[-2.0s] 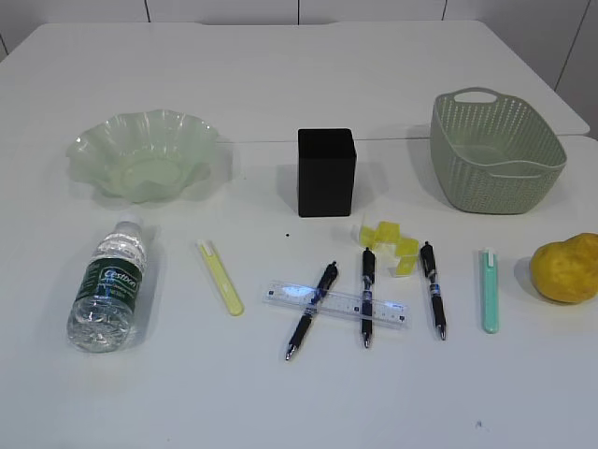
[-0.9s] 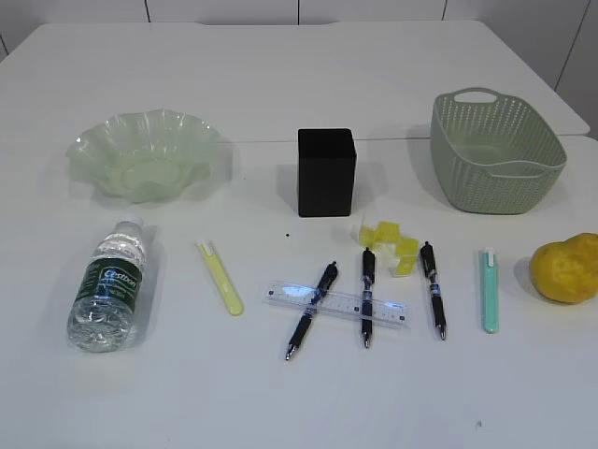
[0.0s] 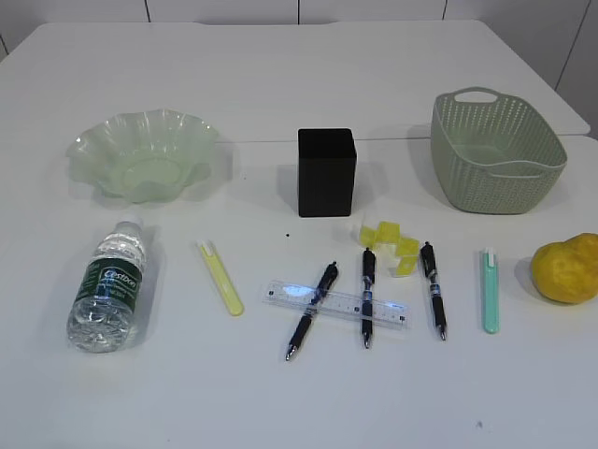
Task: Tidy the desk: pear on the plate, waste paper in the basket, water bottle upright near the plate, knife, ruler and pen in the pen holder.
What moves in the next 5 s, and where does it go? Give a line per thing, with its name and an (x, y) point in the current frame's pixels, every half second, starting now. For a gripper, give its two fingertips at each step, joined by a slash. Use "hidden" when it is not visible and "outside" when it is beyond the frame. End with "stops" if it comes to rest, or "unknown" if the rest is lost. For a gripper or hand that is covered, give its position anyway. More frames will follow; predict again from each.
robot's right gripper: outside outside outside outside outside (576, 238)/outside (561, 250)/outside (559, 249)/(596, 258) (550, 248)/(596, 260) (556, 247)/outside (560, 253)/outside

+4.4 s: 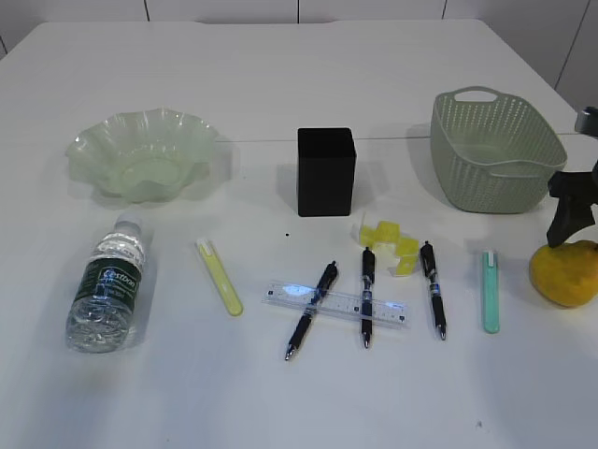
yellow pear: (566, 273) (566, 273) (566, 273) (566, 273) (565, 269) (555, 240) (516, 218) (434, 205) (351, 192) (332, 183) (327, 177)
robot's left gripper: outside outside outside outside outside outside outside (68, 166)/(94, 180) (178, 149)/(197, 186) (246, 107)/(279, 187) (275, 146)/(310, 225)
robot's right gripper: (555, 246)/outside (560, 253)/outside (562, 253)/outside (561, 262)/outside (565, 264)/(593, 270) (568, 242)/(592, 248) (545, 183)/(567, 191) (413, 164)/(434, 172) (354, 172)/(375, 181) (347, 167)/(369, 177) (340, 158)/(362, 169)

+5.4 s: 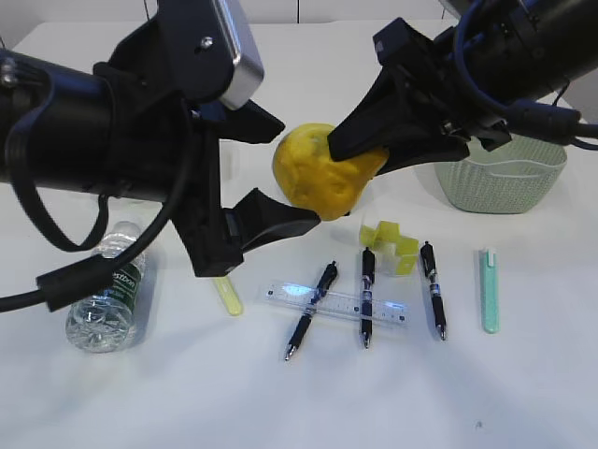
robot's left gripper: (301, 141)/(335, 224) (323, 113)/(361, 192) (325, 124)/(358, 205) (324, 132)/(353, 212) (322, 130)/(352, 208) (323, 131)/(352, 207) (328, 121)/(357, 200) (334, 121)/(363, 199) (338, 130)/(360, 191) stops

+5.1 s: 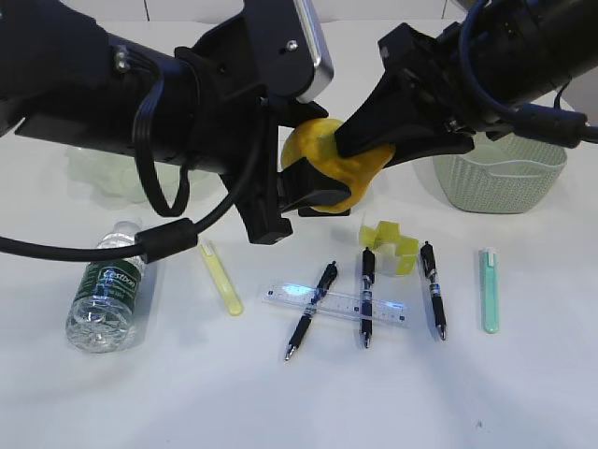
yellow pear: (334, 166) (331, 161) (329, 157) (328, 153) (328, 150) (301, 136) (249, 115) (191, 75) (146, 28) (104, 31) (115, 51)
robot's left gripper: (339, 132)/(359, 187) (339, 132)/(359, 186) (338, 131)/(359, 185) (337, 124)/(357, 178) (336, 121)/(357, 174) (309, 110)/(331, 160) (254, 91)/(277, 136) (183, 57)/(215, 91) (141, 18)/(183, 45) (95, 23)/(140, 38) (87, 52)/(130, 61)
robot's right gripper: (344, 151)/(365, 160) (340, 150)/(368, 162) (331, 145)/(369, 163) (322, 128)/(370, 151) (335, 119)/(384, 137) (385, 80)/(432, 106) (479, 126)/(536, 129) (523, 188)/(582, 180) (569, 266)/outside (571, 261)/outside (571, 261)/outside

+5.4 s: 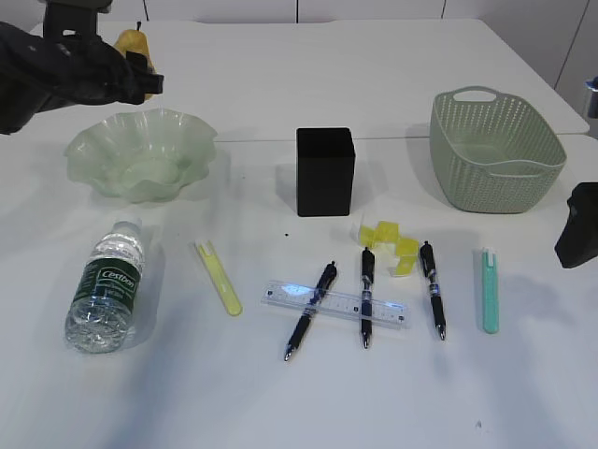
yellow pear: (132, 69) (137, 90) (142, 111) (147, 132) (150, 138) (150, 138) (146, 149) (141, 159) stops
robot's left gripper: (117, 70)/(156, 75) (125, 107)/(159, 109) (136, 136)/(168, 137) (140, 141)/(171, 142) (143, 147)/(174, 149) (141, 147)/(177, 149) (138, 143)/(178, 145) (135, 125)/(176, 127) (116, 98)/(157, 99) (65, 79)/(109, 82) (26, 79)/(73, 84)

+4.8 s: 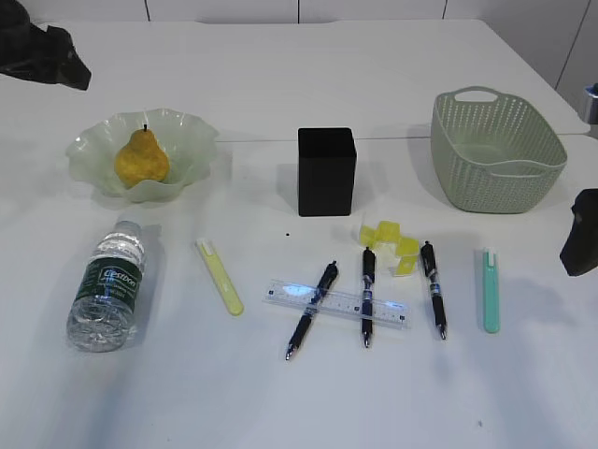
robot's left gripper: (50, 78)/(95, 84) (10, 98)/(57, 101) outside/(31, 160) (4, 198)/(55, 203) (4, 206)/(54, 210) stops
robot's right gripper: (576, 269)/outside (571, 271)/outside (564, 271)/outside (541, 259)/outside (447, 200)/(500, 194) (393, 205)/(437, 196) (388, 239)/(429, 229) (390, 247)/(422, 240) (403, 244)/(408, 243) (406, 243)/(406, 243) (404, 236)/(404, 236)

